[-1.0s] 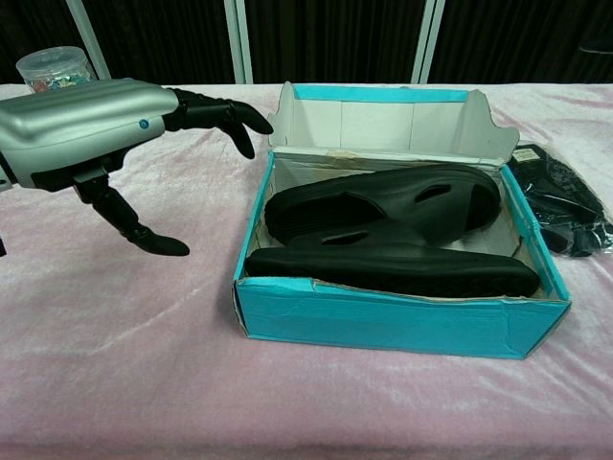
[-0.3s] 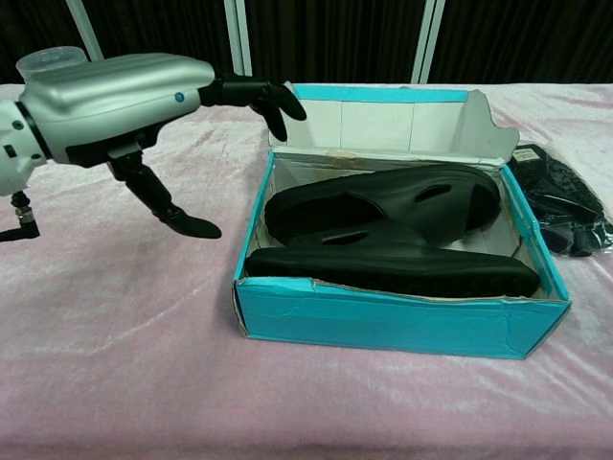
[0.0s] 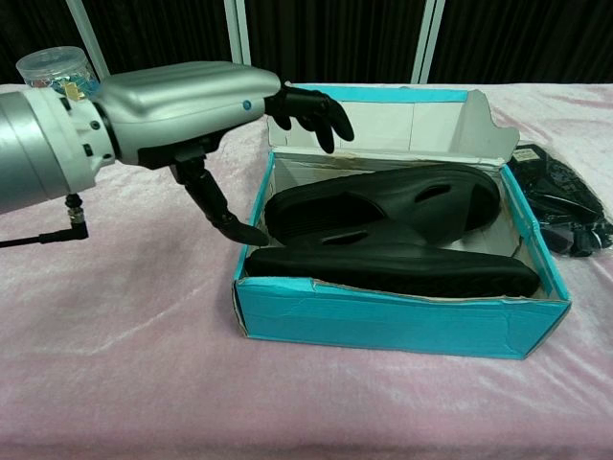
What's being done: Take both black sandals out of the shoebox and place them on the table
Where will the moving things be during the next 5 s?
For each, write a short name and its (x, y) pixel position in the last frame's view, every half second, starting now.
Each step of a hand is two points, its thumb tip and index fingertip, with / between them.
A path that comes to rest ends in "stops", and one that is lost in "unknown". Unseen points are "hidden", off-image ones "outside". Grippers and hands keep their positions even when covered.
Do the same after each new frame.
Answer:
black slide sandal: (391, 264) (391, 264) (391, 264) (395, 261) (406, 232) (328, 118) (164, 94) (59, 133) (110, 187) (125, 219) (125, 219)
five-fingered robot hand: (266, 241)/(351, 138) (328, 277)/(409, 176) (352, 283)/(424, 186) (381, 283)/(430, 214) (398, 246)/(429, 190) (316, 117)/(345, 54) (156, 93)/(182, 34) (75, 138)/(91, 84) (144, 162)/(174, 58) (228, 143)/(261, 21) (339, 177)/(371, 75)

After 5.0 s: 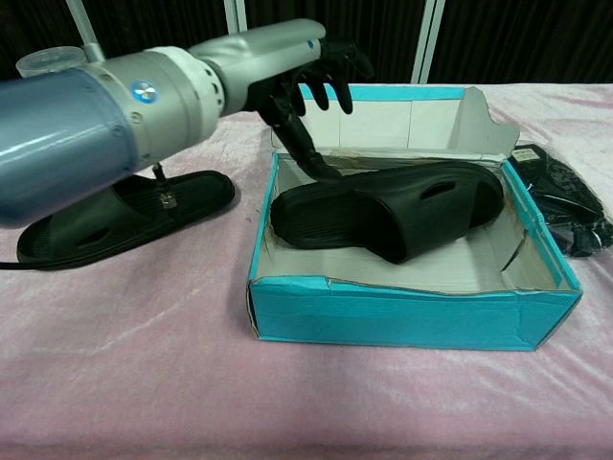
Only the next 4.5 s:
black slide sandal: (388, 210) (388, 210) (389, 208) (393, 208) (436, 162) (375, 98) (205, 175) (172, 200) (170, 244) (167, 251)
turquoise shoebox: (408, 226) (408, 226) (408, 226) (414, 222) (440, 218) stops
five-fingered robot hand: (339, 177)/(371, 75) (398, 219)/(418, 129) (408, 241)/(425, 154) (405, 213)/(420, 163) (443, 173)/(456, 107) (381, 103)/(407, 14) (199, 173)/(215, 103) (170, 200)/(184, 133) (155, 244)/(179, 168) (39, 155)/(0, 81)

